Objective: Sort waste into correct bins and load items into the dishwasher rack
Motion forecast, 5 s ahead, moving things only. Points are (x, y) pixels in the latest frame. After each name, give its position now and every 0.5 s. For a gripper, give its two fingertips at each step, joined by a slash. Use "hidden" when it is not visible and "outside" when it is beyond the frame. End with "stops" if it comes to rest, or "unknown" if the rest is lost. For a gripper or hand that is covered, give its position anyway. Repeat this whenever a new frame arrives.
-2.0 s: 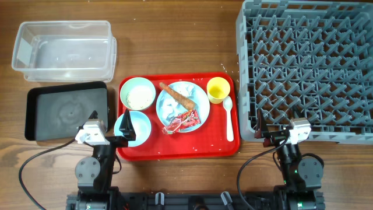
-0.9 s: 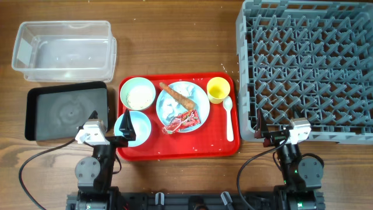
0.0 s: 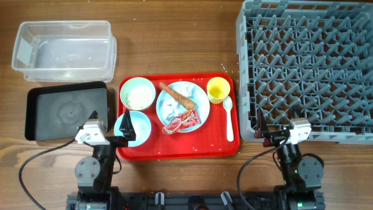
small crumpled white tissue: (185, 90) (185, 90) (185, 90) (185, 90) (185, 90) (185, 90) (185, 89) (175, 76) hidden hidden (96, 64)
robot's left gripper: (96, 112)/(126, 110) (96, 113)/(126, 111) (91, 99)/(122, 93) (94, 102)/(125, 95) (145, 69)/(171, 70) (171, 84)/(188, 86) (179, 85)/(179, 85) (137, 50)/(137, 50) (71, 51)/(90, 41) (112, 61)/(129, 56) (163, 103)/(178, 100)
robot's right gripper: (260, 110)/(291, 106) (262, 106)/(294, 103) (263, 95)/(296, 94) (258, 94)/(290, 92) (258, 94)/(289, 93) (257, 95)/(288, 94) (256, 96)/(287, 95) stops

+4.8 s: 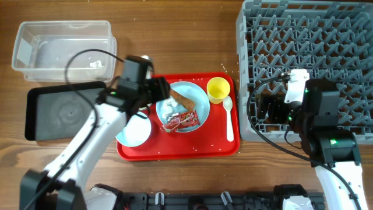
large crumpled white tissue: (170, 107) (170, 107) (163, 89) (125, 56) (76, 32) hidden (85, 56) (85, 56) (85, 56) hidden hidden
carrot: (178, 96) (178, 96) (178, 96) (178, 96) (178, 96) (178, 96) (178, 96) (178, 95) (152, 91) (104, 92) (87, 104)
robot's left gripper: (153, 90)/(169, 87) (162, 109)/(175, 106) (168, 107)/(168, 107) (118, 63)/(118, 63) (75, 45)/(87, 35) (120, 57)/(133, 52) (170, 100)/(185, 90) (179, 94)/(180, 93) (167, 79)/(169, 78) (70, 94)/(71, 92) (58, 123)/(59, 118)

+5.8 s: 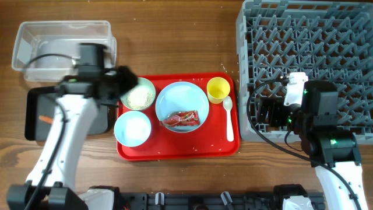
red snack wrapper: (182, 120) (181, 120) (181, 120) (180, 119) (180, 116) (130, 62) (98, 55) (79, 61) stops
yellow cup: (218, 90) (218, 90) (218, 90) (218, 90) (218, 90) (218, 90) (218, 90) (218, 90) (218, 90) (219, 91) (213, 81)
robot's left gripper: (125, 90)/(140, 79) (174, 122)/(189, 112) (176, 125)/(189, 114) (174, 125)/(186, 114) (178, 115)/(178, 115) (125, 57)/(125, 57) (63, 50)/(69, 41) (130, 50)/(140, 46) (194, 77)/(205, 78) (203, 83)/(211, 84) (208, 87)/(208, 87)

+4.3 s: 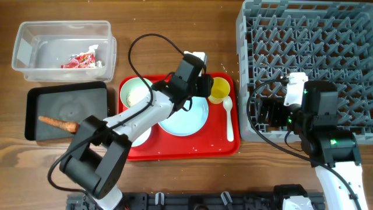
yellow cup: (218, 90) (220, 92) (203, 65) (210, 70) (216, 74) (217, 73) (217, 72) (222, 69) (274, 64) (328, 86) (345, 100)
robot's left gripper: (202, 80)/(212, 81) (209, 87)/(209, 87) (192, 66)/(192, 66) (201, 72)/(201, 72) (204, 72)/(204, 72) (206, 72)/(206, 72) (206, 72)/(207, 72) (197, 71)/(203, 68) (136, 80)/(147, 74) (110, 82)/(122, 75) (110, 83)/(121, 76)
robot's right gripper: (256, 101)/(286, 100) (256, 101)/(286, 100) (258, 85)/(288, 87) (221, 82)/(236, 70) (219, 91)/(226, 72) (221, 90)/(225, 73) (221, 86)/(226, 72) (223, 77)/(232, 70) (268, 73)/(285, 76) (344, 85)/(363, 98) (341, 94)/(362, 110)

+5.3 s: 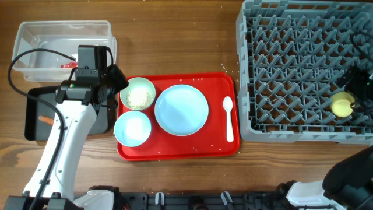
white plastic spoon: (229, 119) (229, 119) (229, 119) (229, 119) (227, 119) (226, 119) (225, 120) (229, 114) (249, 85) hidden hidden
robot's left gripper: (110, 83)/(121, 77) (109, 85)/(122, 77) (109, 86)/(123, 78) (109, 87)/(123, 78) (109, 87)/(123, 79) (109, 87)/(123, 79) (109, 87)/(123, 79) (109, 87)/(123, 79) (109, 87)/(123, 79) (108, 88)/(124, 78) (104, 91)/(122, 80)
robot's right gripper: (341, 82)/(366, 103) (287, 64)/(311, 70) (219, 96)/(243, 92) (215, 113)/(237, 114) (214, 115)/(233, 117) (219, 117)/(228, 118) (222, 117)/(225, 117) (223, 115)/(225, 115) (261, 77)/(263, 78) (251, 87)/(260, 87) (219, 78)/(230, 76)

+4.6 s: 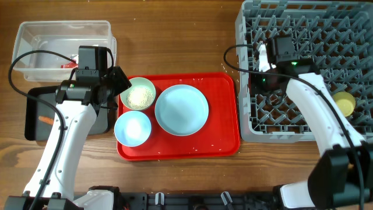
light blue plate: (181, 110) (181, 110) (181, 110) (209, 74) hidden hidden hidden hidden (347, 38) stops
robot's left gripper: (108, 88)/(124, 78) (102, 93)/(121, 81) (99, 94)/(119, 82) (99, 94)/(119, 82) (99, 93)/(119, 81) (99, 93)/(119, 81) (99, 93)/(119, 81) (99, 93)/(119, 81) (99, 94)/(120, 81) (71, 114)/(90, 94) (63, 120)/(79, 96)
robot's right gripper: (250, 85)/(261, 85) (211, 84)/(223, 82) (204, 109)/(209, 109) (237, 74)/(238, 74) (369, 15)/(369, 15) outside outside (330, 41)/(354, 42) (276, 46)/(302, 44) (167, 116)/(188, 109) (152, 132)/(158, 131)

